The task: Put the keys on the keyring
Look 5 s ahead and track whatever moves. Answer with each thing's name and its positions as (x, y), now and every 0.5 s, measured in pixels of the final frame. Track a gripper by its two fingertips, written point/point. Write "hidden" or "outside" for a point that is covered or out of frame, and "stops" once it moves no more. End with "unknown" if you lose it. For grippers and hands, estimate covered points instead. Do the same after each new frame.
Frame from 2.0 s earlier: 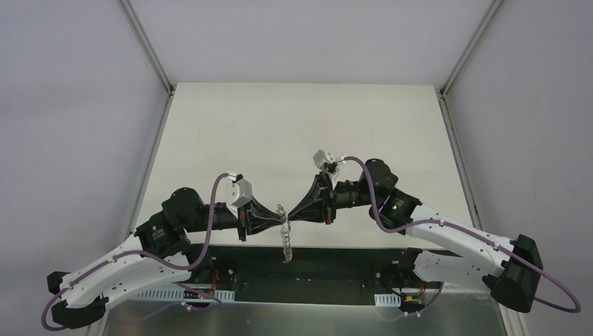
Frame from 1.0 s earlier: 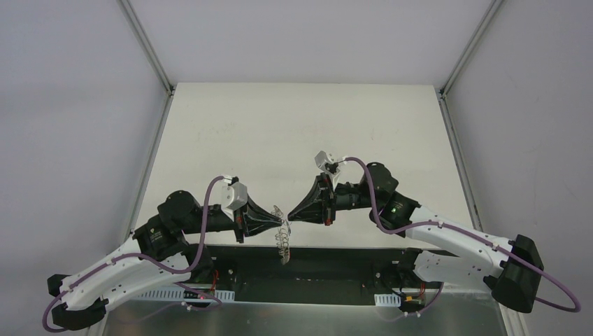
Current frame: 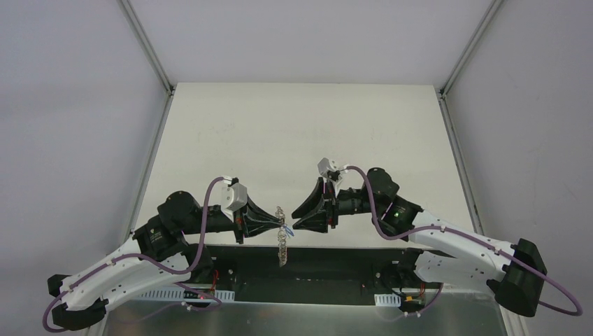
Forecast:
metal disc with keyrings: (282, 237) (283, 237) (284, 237) (282, 237) (281, 238) (278, 239) (288, 245) (292, 250) (287, 253) (284, 252) (284, 244)
key with blue tag: (289, 231) (286, 231) (287, 231) (286, 233) (285, 236) hidden hidden (301, 251) (296, 249) (293, 247) (290, 239)
robot's left gripper: (282, 222)/(282, 223) (283, 222)/(283, 222) (283, 222)/(283, 223) (283, 222)/(283, 223) (282, 223)/(282, 224) (281, 223)/(281, 224) (281, 223)/(282, 228) (287, 228)/(287, 233) (288, 235)/(288, 239) (289, 237)/(289, 237) (283, 224)/(283, 225)
robot's right gripper: (292, 225)/(292, 216) (294, 223)/(292, 210) (289, 231)/(287, 222) (285, 231)/(283, 225) (282, 229)/(281, 227) (281, 226)/(281, 226) (290, 227)/(290, 227) (297, 240)/(297, 240) (289, 237)/(289, 237) (290, 238)/(290, 238) (294, 226)/(295, 212)

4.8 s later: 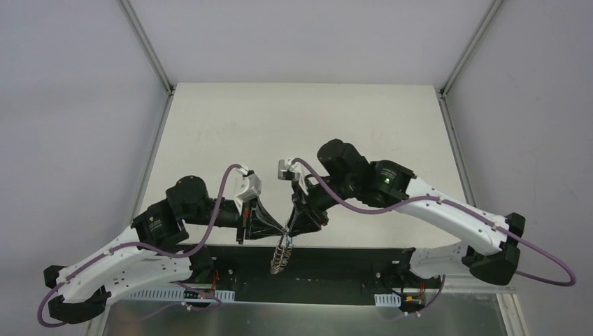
metal disc with keyrings: (283, 249) (285, 236) (282, 227) (277, 225) (267, 227) (265, 228) (267, 228) (273, 229) (285, 242) (289, 256) (293, 261)
key with blue tag: (290, 244) (291, 230) (285, 221) (281, 214) (277, 217) (274, 221) (275, 221) (280, 222) (295, 235) (308, 251) (305, 253)
robot's left gripper: (285, 230)/(285, 231) (285, 218)/(285, 219) (278, 209)/(278, 210) (268, 208)/(268, 209) (265, 209)/(265, 210) (265, 209)/(265, 210) (266, 209)/(266, 210) (265, 210)/(265, 211) (261, 206)/(261, 215) (290, 219)/(290, 227) (287, 230)/(287, 238)
robot's right gripper: (289, 233)/(289, 227) (296, 218)/(296, 201) (293, 220)/(291, 200) (285, 212)/(283, 199) (280, 216)/(278, 206) (274, 220)/(272, 211) (269, 219)/(268, 213) (268, 213)/(268, 212) (293, 226)/(293, 226) (295, 243)/(295, 243) (293, 246)/(293, 246)

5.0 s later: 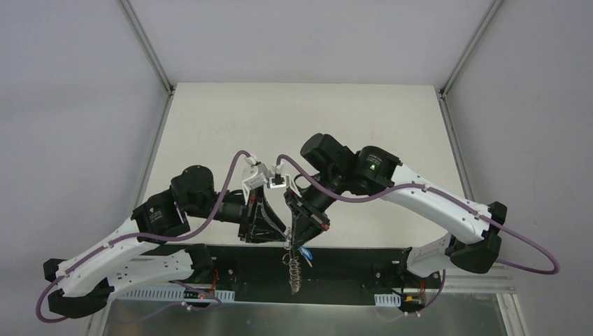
metal disc with keyrings: (293, 261) (287, 257) (286, 255) (284, 253) (281, 252) (278, 253) (281, 244) (284, 234) (278, 234) (269, 232) (269, 232)
key with blue tag: (306, 253) (299, 250) (297, 250) (296, 248) (295, 248) (293, 247) (290, 236) (288, 226) (286, 226) (277, 225) (274, 225)
robot's left gripper: (287, 230)/(287, 237) (283, 232)/(283, 240) (281, 232)/(281, 240) (282, 231)/(282, 239) (283, 233)/(283, 237) (284, 235)/(284, 235) (279, 218)/(279, 219) (280, 216)/(280, 217) (273, 220)/(273, 221) (264, 217)/(264, 218) (261, 217)/(261, 218)
robot's right gripper: (293, 246)/(293, 246) (287, 244)/(287, 244) (286, 242)/(285, 242) (284, 241)/(284, 241) (283, 239)/(283, 239) (284, 240)/(284, 240) (303, 230)/(301, 212) (302, 220)/(300, 199) (294, 227)/(290, 207) (280, 223)/(277, 207) (272, 224)/(270, 215)

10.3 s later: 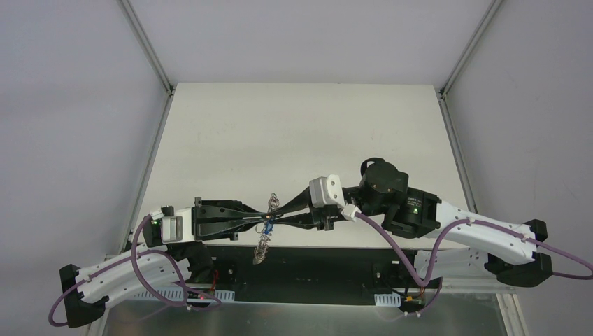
metal disc with keyrings: (266, 229) (266, 230) (267, 230) (279, 233) (297, 244) (292, 248) (287, 253) (287, 257) (287, 255) (283, 253) (281, 252)
key with blue tag: (268, 226) (268, 229) (268, 230) (280, 233) (302, 240) (299, 245) (292, 248) stops
robot's left gripper: (264, 215)/(265, 216) (265, 215)/(265, 216) (267, 214)/(267, 214) (268, 208)/(268, 215) (272, 207)/(271, 217) (280, 222)/(280, 229) (287, 226)/(287, 233) (287, 231)/(287, 234) stops
robot's right gripper: (269, 220)/(268, 215) (268, 219)/(268, 216) (270, 217)/(270, 217) (280, 221)/(280, 221) (298, 228)/(298, 227) (296, 236)/(296, 236) (288, 238)/(288, 238) stops

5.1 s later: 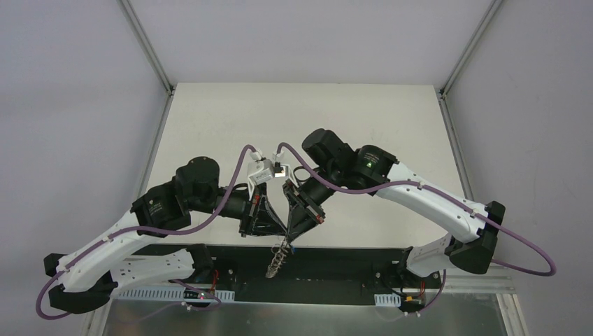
metal disc with keyrings: (281, 252) (284, 248) (287, 237) (287, 229) (284, 245) (295, 265) (310, 263) stops
key with blue tag: (291, 249) (291, 242) (289, 228) (290, 219) (285, 237) (294, 245) (311, 228) stops
robot's left gripper: (288, 232)/(288, 233) (289, 231)/(289, 232) (287, 218)/(287, 219) (281, 208)/(280, 209) (274, 210)/(274, 211) (266, 212)/(266, 213) (268, 203)/(268, 205) (268, 185)/(273, 196) (267, 188)/(274, 196) stops
robot's right gripper: (288, 238)/(288, 238) (289, 237)/(289, 235) (308, 219)/(307, 201) (304, 215)/(302, 196) (292, 217)/(289, 203) (288, 218)/(286, 209) (292, 207)/(297, 185) (307, 210)/(318, 201) (308, 234)/(316, 229) (310, 236)/(317, 234) (312, 237)/(316, 235)

